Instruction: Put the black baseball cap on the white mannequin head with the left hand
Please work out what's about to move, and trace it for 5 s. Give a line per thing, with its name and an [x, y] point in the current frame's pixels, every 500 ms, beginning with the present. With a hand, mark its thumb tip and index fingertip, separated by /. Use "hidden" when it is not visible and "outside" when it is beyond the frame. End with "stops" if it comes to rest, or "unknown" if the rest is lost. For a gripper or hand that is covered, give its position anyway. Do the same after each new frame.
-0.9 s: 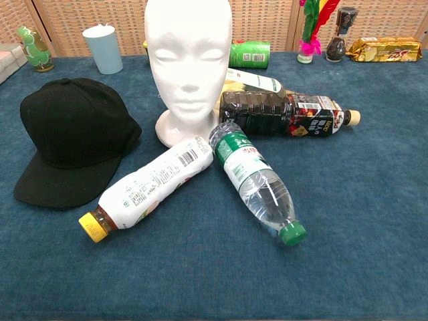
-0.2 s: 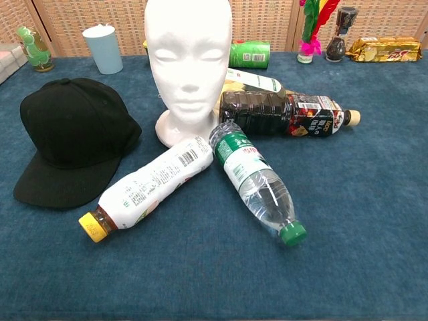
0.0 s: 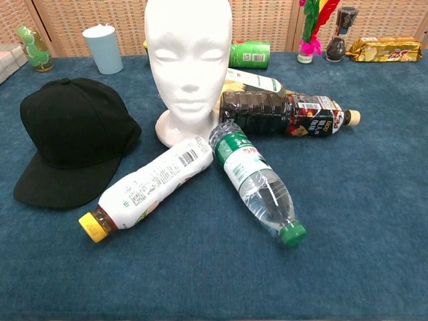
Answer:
black baseball cap: [76, 140] [76, 140] [76, 140] [76, 140] [76, 140] [78, 138] [85, 119] [95, 91] [97, 81] [96, 75] [80, 48]
left robot hand: outside outside [33, 200]/[29, 178] [43, 207]/[38, 186] [51, 211]/[45, 190] [55, 208]/[49, 187] [65, 178]/[58, 165] [70, 127]/[63, 114] [69, 100]/[67, 82] [68, 97]/[65, 84] outside

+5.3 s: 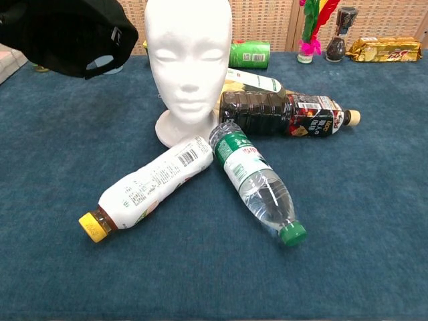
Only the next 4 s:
black baseball cap: [70, 32] hidden hidden [231, 3] [211, 3] [185, 15] [177, 24] [174, 28] [174, 28]
left robot hand: outside outside outside outside outside [125, 20]/[131, 1] [106, 54]/[133, 6] [59, 80]/[97, 17] outside

